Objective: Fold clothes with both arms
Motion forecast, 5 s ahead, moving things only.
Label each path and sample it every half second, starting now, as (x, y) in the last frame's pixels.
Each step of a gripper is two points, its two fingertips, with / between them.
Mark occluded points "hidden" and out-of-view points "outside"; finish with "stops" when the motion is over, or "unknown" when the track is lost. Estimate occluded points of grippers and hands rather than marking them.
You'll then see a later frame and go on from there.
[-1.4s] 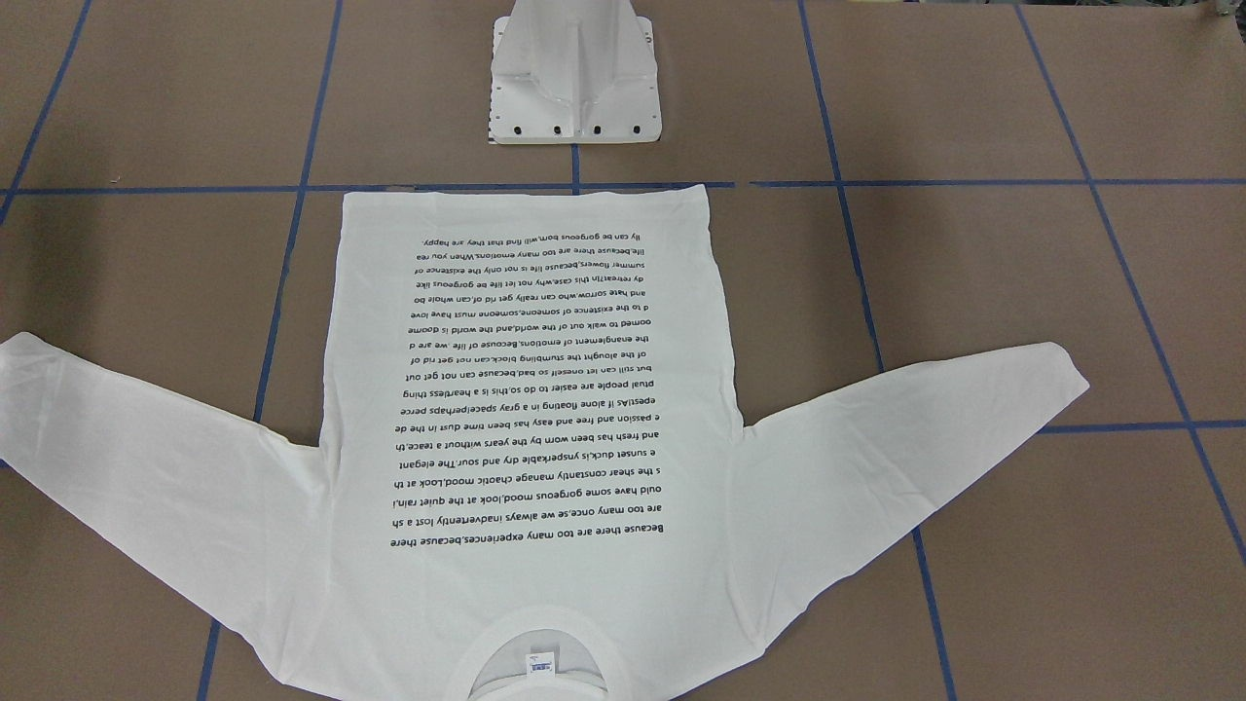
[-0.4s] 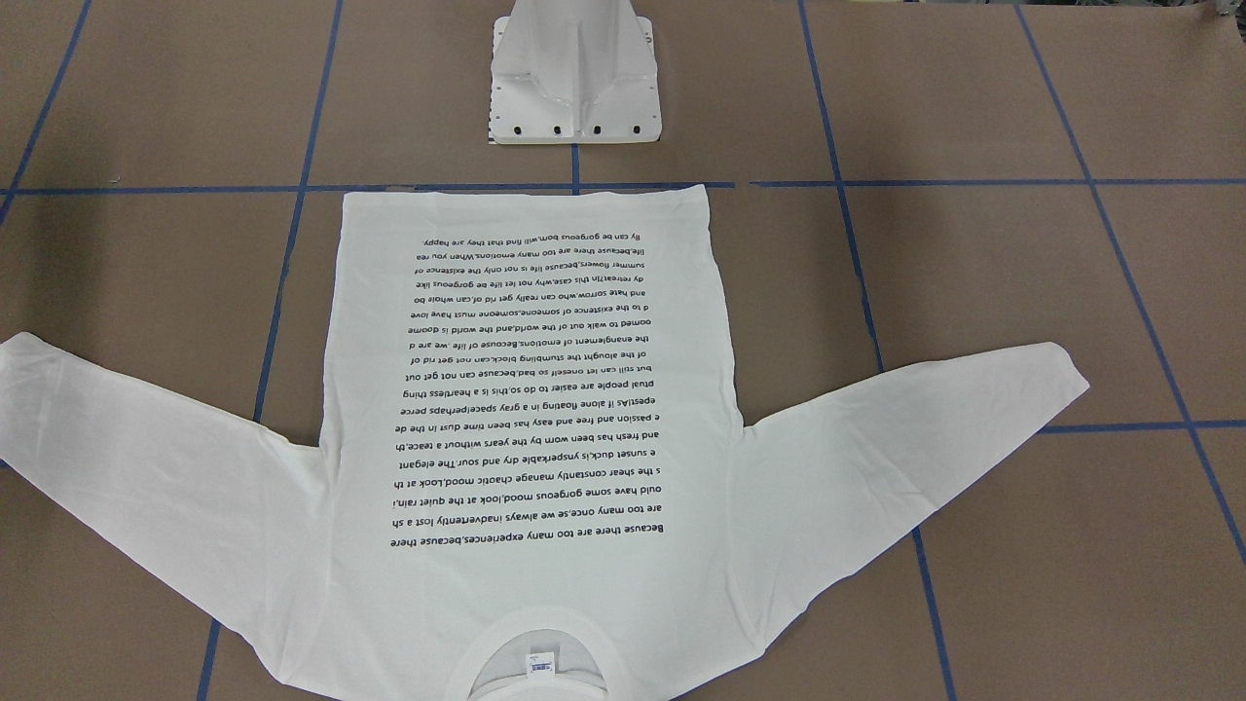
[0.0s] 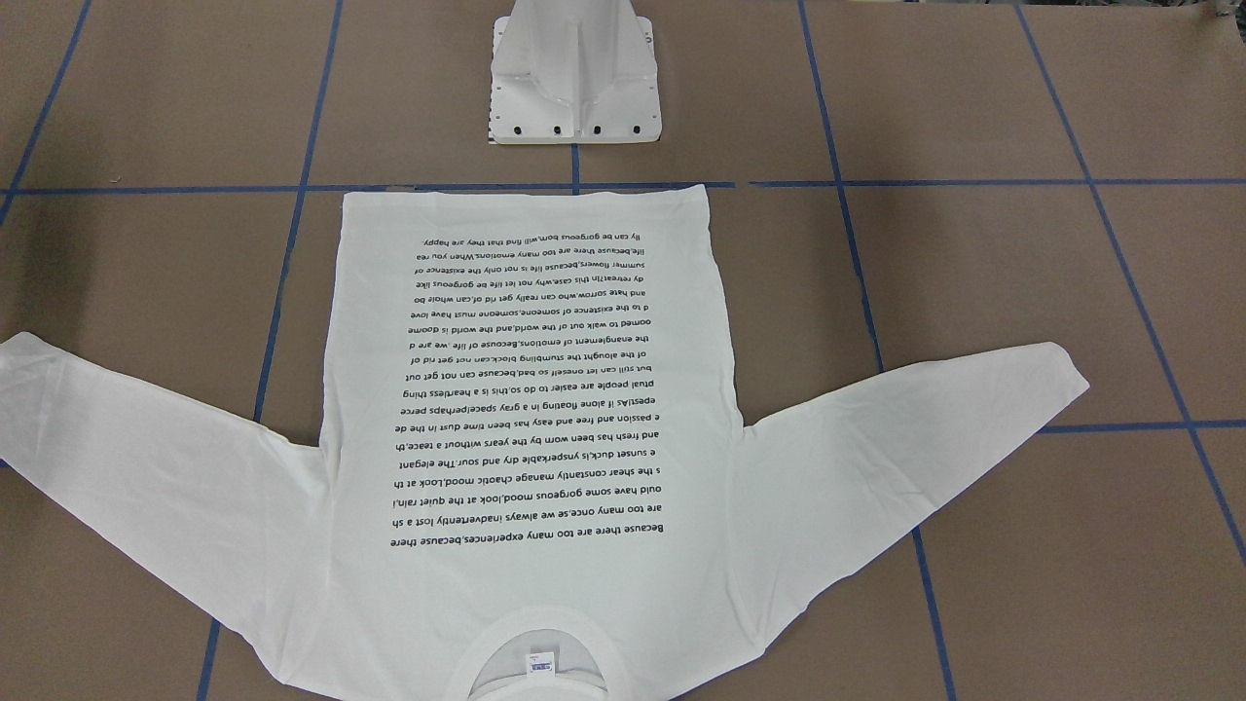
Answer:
white long-sleeve shirt with black text: (533, 467) (533, 467) (533, 467) (533, 467) (533, 467) (533, 467) (535, 468) (539, 468) (543, 469) (559, 467) (576, 464)
robot's right gripper: outside outside outside outside outside outside outside outside (113, 429)/(112, 428) (301, 463)/(299, 462) (579, 460)/(578, 459)

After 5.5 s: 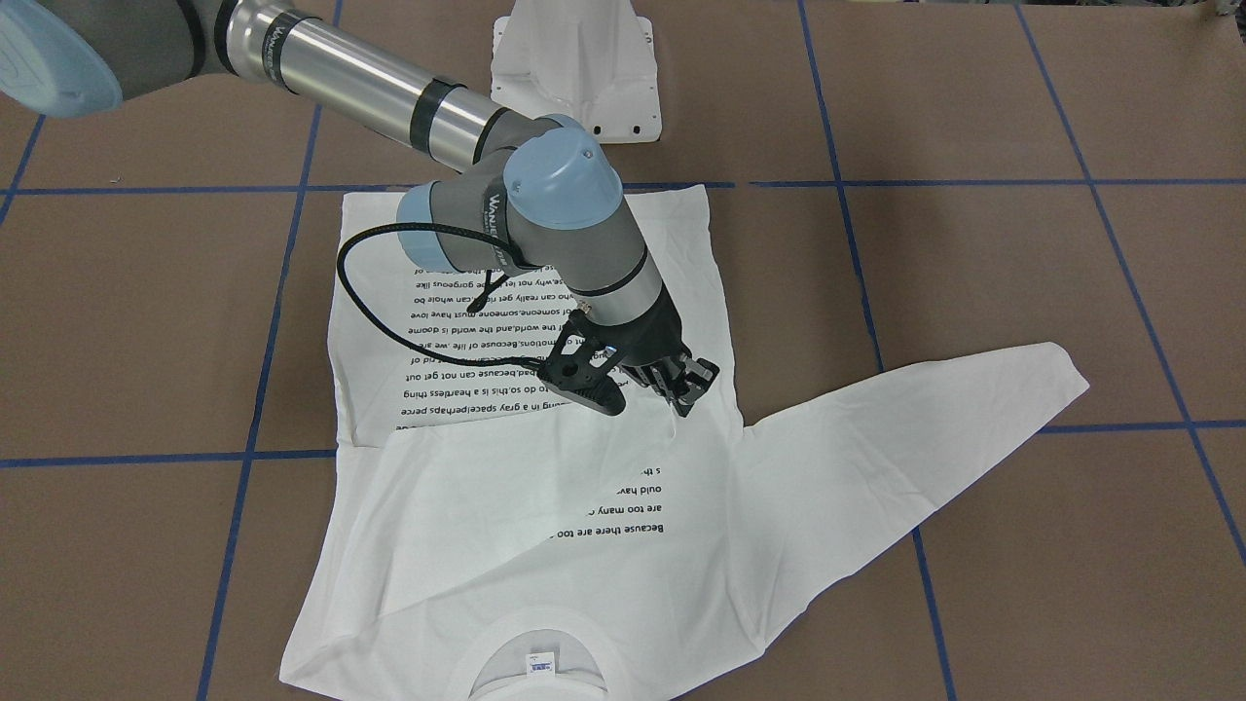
robot's left gripper: outside outside outside outside outside outside outside/(1199, 265) (1181, 339)/(1121, 323) (1121, 364)/(1072, 358) (1085, 364)/(1051, 361) (1078, 363)/(1048, 361)
robot's right gripper: (685, 412)/(683, 412) (699, 406)/(697, 406) (710, 407)/(708, 406) (718, 414)/(717, 413) (733, 448)/(720, 442) (774, 454)/(738, 435) (741, 439)/(683, 406) (581, 414)/(536, 380) (459, 388)/(420, 357) (448, 391)/(408, 361) (443, 392)/(404, 361)

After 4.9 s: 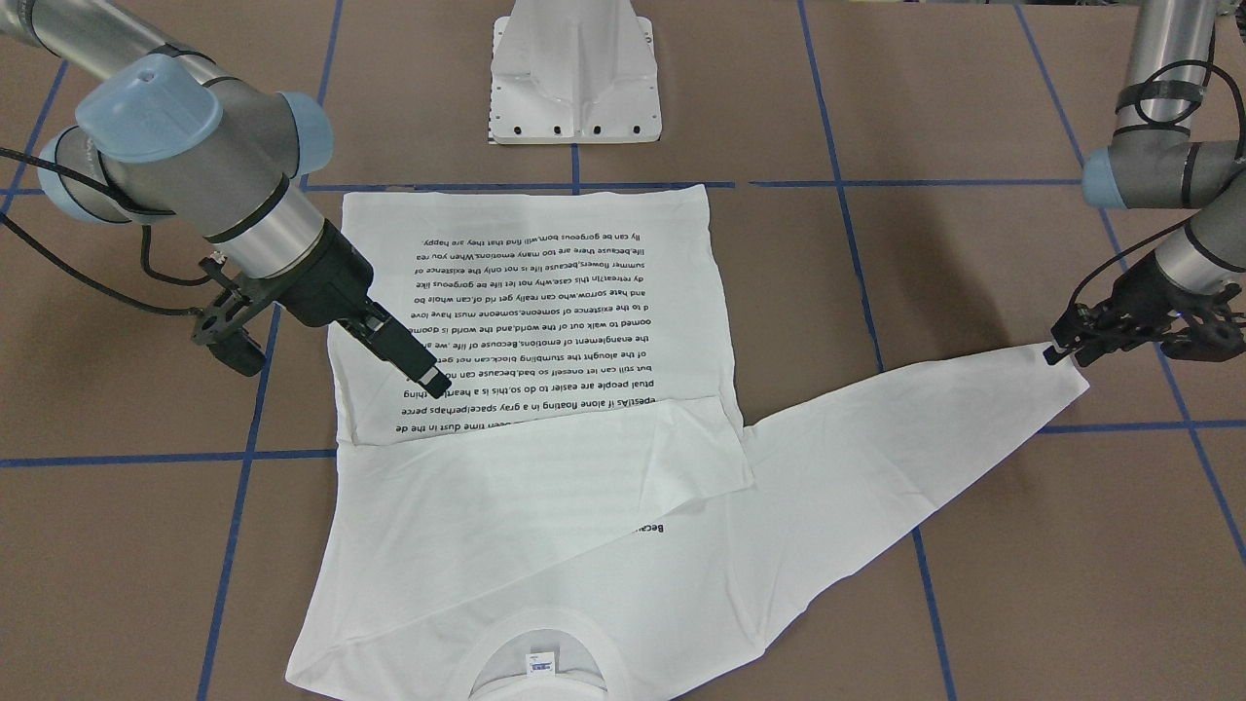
white long-sleeve shirt with black text: (592, 461) (592, 461) (590, 461) (587, 461) (575, 460) (555, 458) (534, 456) stops
robot's left gripper: (1080, 363)/(1047, 361) (1078, 363)/(1050, 362) (1064, 362)/(1050, 362) (1031, 355)/(1030, 355) (885, 348)/(884, 348) (628, 363)/(628, 363) (425, 411)/(425, 411) (382, 394)/(382, 395) (376, 379)/(376, 379) (359, 355)/(358, 355) (335, 371)/(334, 371)
robot's right gripper: (443, 393)/(404, 362) (444, 391)/(404, 360) (445, 390)/(405, 360) (445, 390)/(406, 360) (412, 398)/(374, 366) (357, 397)/(321, 364) (338, 389)/(305, 356) (303, 375)/(270, 344) (239, 372)/(209, 339) (201, 375)/(170, 343) (193, 378)/(162, 345)

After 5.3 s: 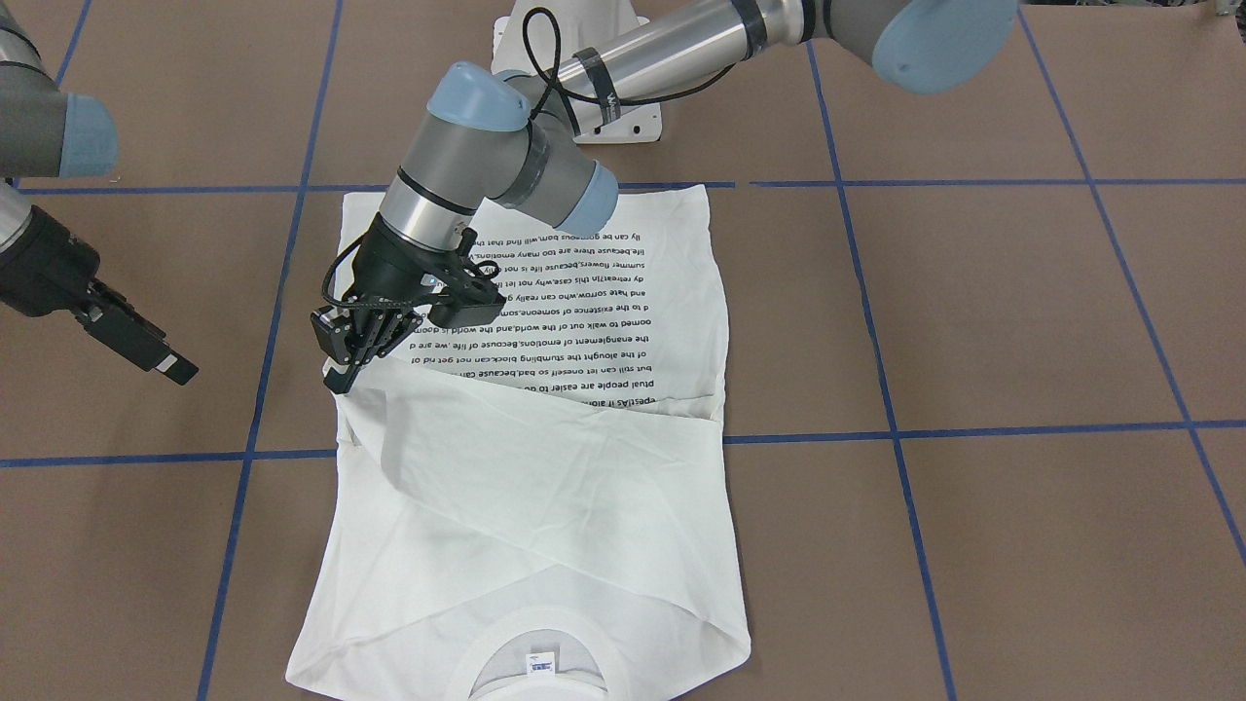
robot's left gripper: (336, 390)/(335, 390) (340, 407)/(323, 410) (333, 391)/(283, 396) (453, 371)/(403, 372) (544, 327)/(496, 324) (557, 325)/(509, 322) (565, 328)/(518, 326) (566, 329)/(519, 327) (567, 329)/(520, 327) (573, 330)/(527, 329) (592, 327)/(548, 327)
robot's right gripper: (192, 378)/(161, 345) (186, 374)/(156, 342) (214, 359)/(182, 329) (332, 299)/(296, 274) (372, 244)/(339, 220) (364, 221)/(336, 200) (367, 213)/(339, 193) (365, 214)/(339, 195) (361, 212)/(344, 200) (362, 205)/(353, 199) (359, 196)/(358, 195)

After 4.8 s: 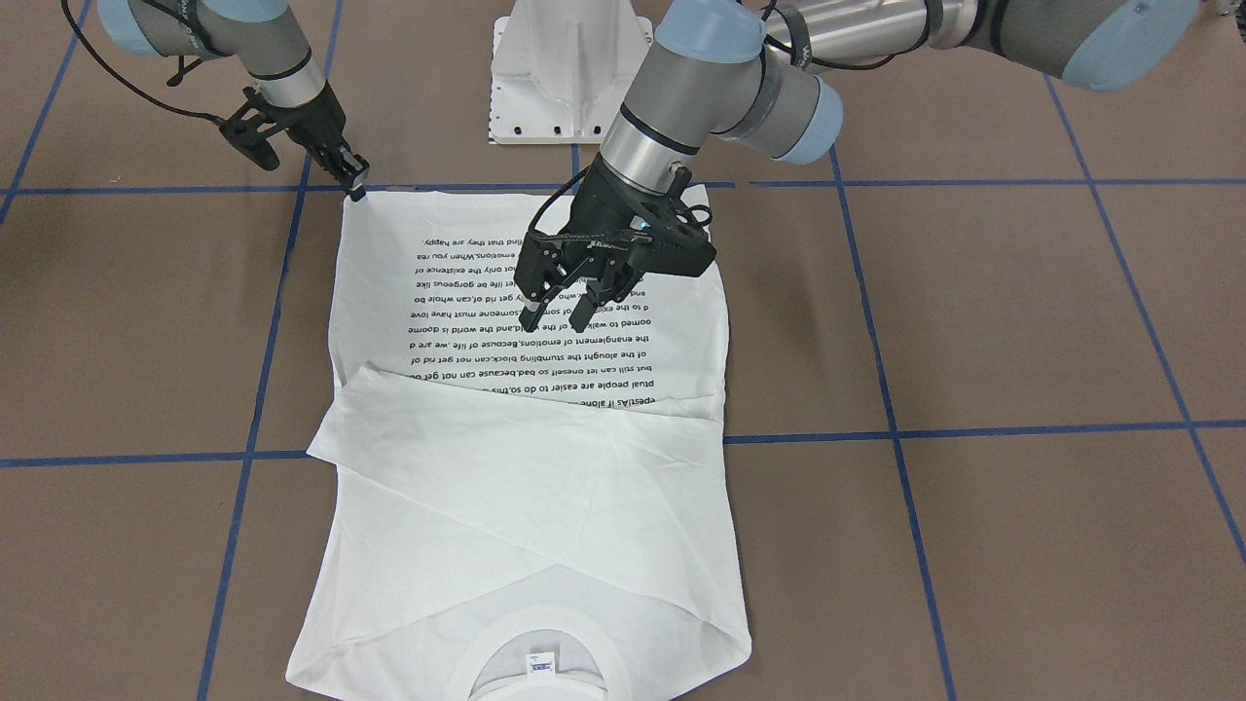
white long-sleeve shirt with black text: (526, 454) (526, 454) (526, 454) (526, 454) (526, 454) (526, 454) (540, 424) (555, 393) (561, 392) (561, 412) (561, 432)
robot's left gripper: (574, 330)/(528, 328) (627, 291)/(587, 292) (685, 204)/(647, 209) (718, 191)/(685, 199) (714, 193)/(685, 202) (699, 196)/(695, 197) (704, 171)/(704, 171) (723, 127)/(722, 127) (711, 105)/(710, 105) (693, 146)/(693, 146) (710, 257)/(710, 257)
robot's right gripper: (360, 199)/(359, 199) (356, 191)/(355, 190) (357, 188)/(355, 187) (357, 187)/(356, 186) (356, 188)/(355, 186) (356, 186)/(354, 185) (361, 175)/(360, 174) (376, 139)/(374, 138) (381, 126)/(379, 125) (348, 159)/(346, 158) (356, 244)/(354, 242)

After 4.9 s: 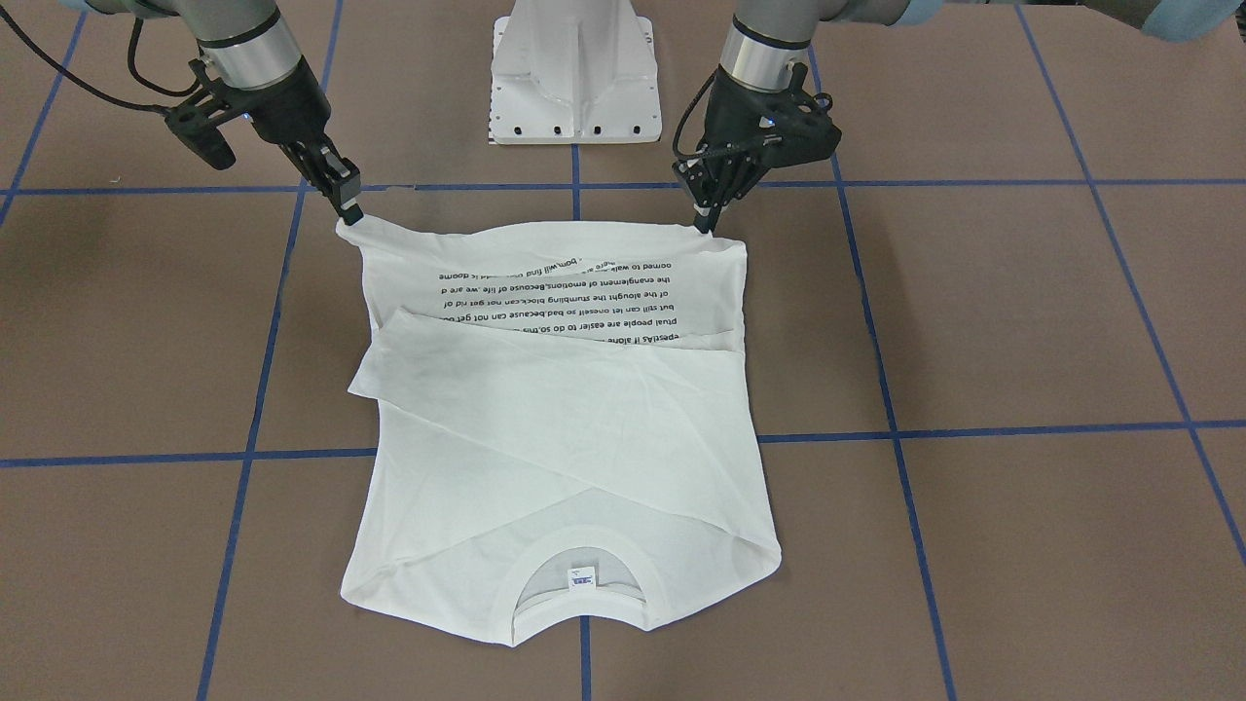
white long-sleeve shirt with black text: (561, 428) (561, 448) (560, 464) (559, 472) stops
robot's left gripper: (703, 233)/(703, 234) (735, 356)/(734, 356) (750, 431)/(749, 432) (769, 486)/(768, 486) (788, 522)/(787, 522) (790, 532)/(789, 532) (797, 530)/(785, 534) (817, 536)/(805, 541) (828, 522)/(816, 526) stops
robot's right gripper: (355, 224)/(354, 223) (339, 336)/(337, 335) (325, 424)/(323, 422) (333, 508)/(331, 507) (328, 554)/(325, 553) (339, 549)/(337, 547) (340, 546)/(334, 542) (340, 562)/(290, 522) (329, 478)/(284, 438) (379, 404)/(342, 368) (381, 378)/(347, 345)

